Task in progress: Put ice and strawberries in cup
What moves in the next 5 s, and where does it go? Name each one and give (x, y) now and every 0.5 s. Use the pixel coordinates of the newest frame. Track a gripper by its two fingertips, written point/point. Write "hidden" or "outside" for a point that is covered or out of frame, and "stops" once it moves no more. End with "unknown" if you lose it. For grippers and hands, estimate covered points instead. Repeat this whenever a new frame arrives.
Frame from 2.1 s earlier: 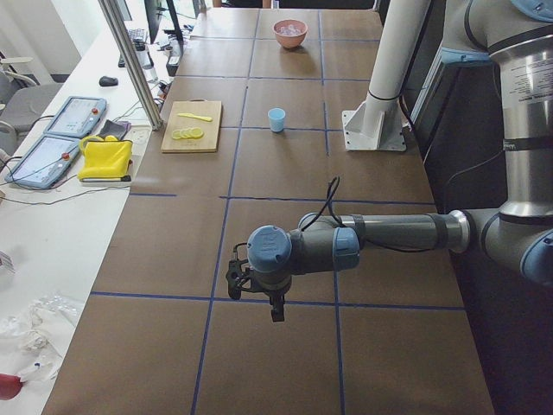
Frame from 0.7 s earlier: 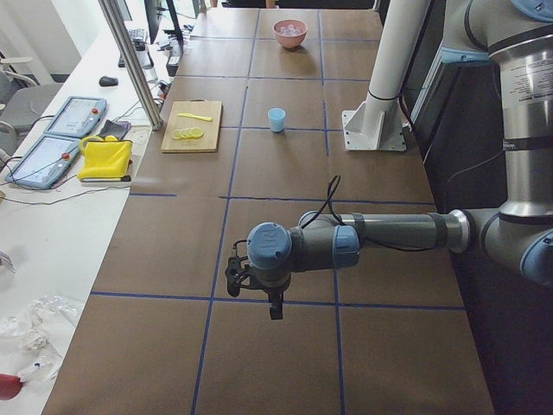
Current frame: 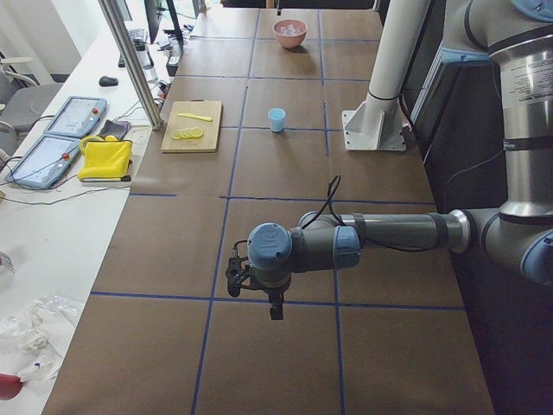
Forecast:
clear ice cube: (285, 31) (285, 31) (285, 31) (285, 31) (285, 31) (285, 31) (285, 30) (282, 25) (273, 23) (262, 43) (267, 70)
robot's right gripper: (278, 12)/(275, 6) (280, 20)/(276, 13) (283, 25)/(279, 19) (284, 27)/(280, 21) (286, 28)/(282, 23) (286, 29)/(282, 24) (285, 28)/(284, 25) (283, 20)/(282, 18) (270, 13)/(269, 11) (261, 40)/(261, 39) (279, 84)/(279, 82)

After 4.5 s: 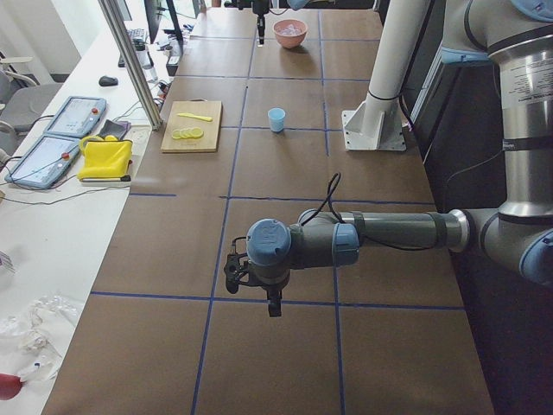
clear ice cube: (261, 45) (268, 72) (275, 99) hidden hidden hidden hidden hidden hidden hidden hidden
robot's right gripper: (262, 44)/(262, 43) (280, 87)/(280, 84) (278, 101)/(278, 98) (277, 108)/(277, 105) (277, 109)/(278, 104) (275, 105)/(276, 94) (270, 78)/(272, 67) (263, 48)/(262, 36) (270, 26)/(267, 15) (280, 23)/(276, 15) (286, 24)/(282, 15)

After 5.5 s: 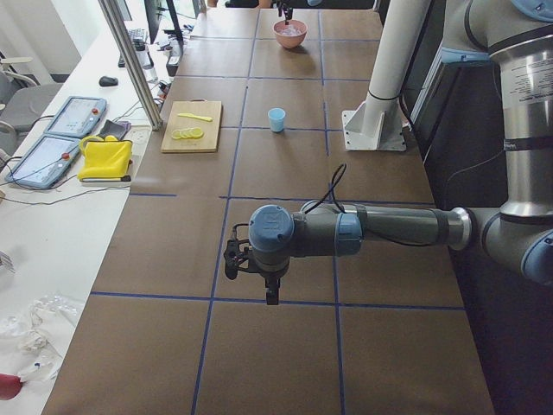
robot's right gripper: (286, 22)/(280, 14) (286, 21)/(281, 16) (287, 22)/(283, 17) (287, 22)/(284, 18) (288, 24)/(284, 20) (289, 25)/(286, 21) (290, 25)/(286, 21) stops

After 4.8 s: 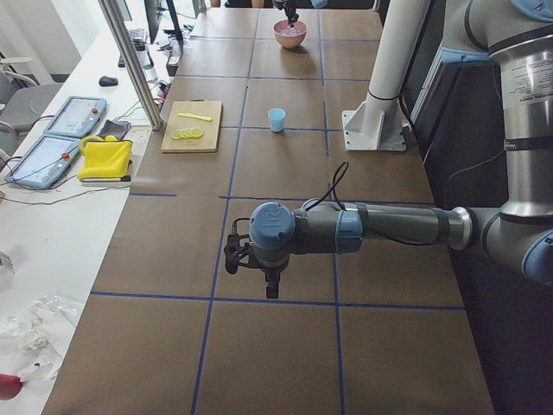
clear ice cube: (291, 29) (286, 19) (277, 30) (269, 49) (273, 87) hidden hidden hidden hidden hidden hidden
robot's left gripper: (274, 289)/(274, 256) (274, 287)/(275, 254) (275, 286)/(276, 254) (275, 287)/(276, 254) (275, 287)/(276, 254) (275, 287)/(276, 254) (274, 286)/(275, 253) (273, 285)/(274, 253) (272, 285)/(273, 252) (269, 278)/(272, 246) (267, 268)/(271, 237)
robot's right gripper: (292, 24)/(290, 22) (287, 15)/(286, 13) (270, 16)/(268, 14) (269, 46)/(269, 44) (273, 87)/(273, 85) (271, 104)/(271, 101) (270, 108)/(270, 105) (271, 108)/(271, 106) (273, 111)/(273, 104) (274, 100)/(274, 90) (277, 60)/(276, 50)

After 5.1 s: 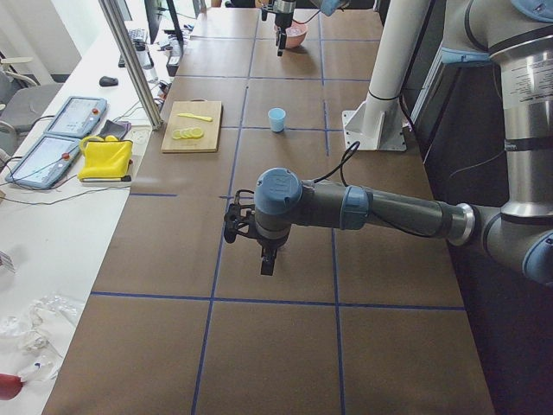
robot's right gripper: (278, 54)/(277, 44) (281, 35)/(277, 25) (288, 22)/(283, 14) (293, 24)/(288, 17) (293, 26)/(289, 20) (294, 28)/(290, 22) (295, 30)/(291, 25) (295, 31)/(292, 26) (296, 31)/(292, 27) (295, 31)/(293, 28) (294, 27)/(292, 25)

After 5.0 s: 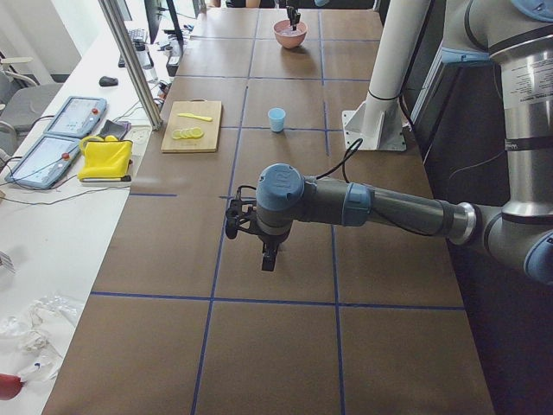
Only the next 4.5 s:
robot's left gripper: (268, 264)/(272, 232) (269, 264)/(273, 233) (269, 265)/(273, 233) (269, 266)/(273, 235) (269, 267)/(273, 235) (269, 267)/(273, 235) (269, 267)/(273, 235) (268, 266)/(272, 234) (267, 253)/(270, 223) (271, 237)/(271, 210)
robot's right gripper: (294, 27)/(292, 25) (281, 19)/(279, 17) (273, 46)/(271, 44) (273, 87)/(273, 84) (275, 106)/(276, 102) (277, 109)/(277, 105) (277, 109)/(277, 104) (277, 105)/(278, 94) (277, 75)/(278, 64) (270, 46)/(269, 35)

